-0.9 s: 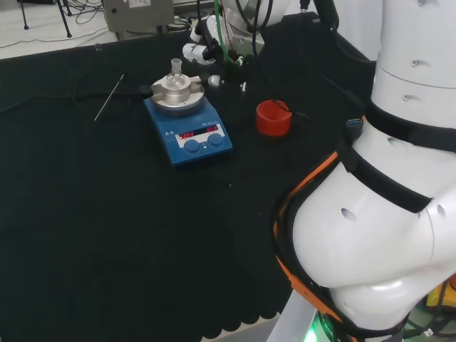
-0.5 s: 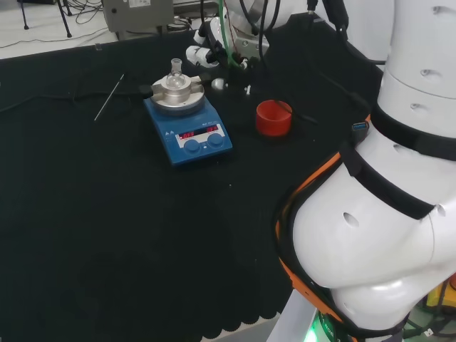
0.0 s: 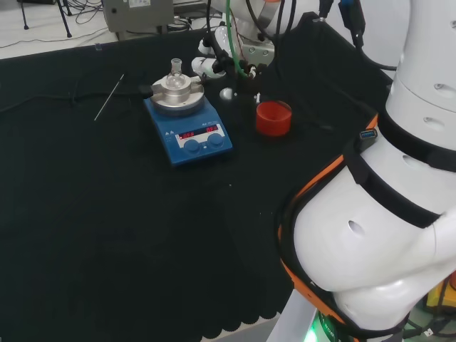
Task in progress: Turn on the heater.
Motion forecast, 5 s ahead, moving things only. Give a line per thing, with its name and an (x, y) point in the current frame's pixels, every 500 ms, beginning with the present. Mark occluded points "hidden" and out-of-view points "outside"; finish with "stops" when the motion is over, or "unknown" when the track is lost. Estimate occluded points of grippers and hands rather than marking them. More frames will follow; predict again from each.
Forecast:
robot's hand: (200, 62) (215, 80) (217, 113) (219, 119) (216, 128) (213, 138) (211, 145) (211, 149) (211, 149) (213, 149) (211, 146)

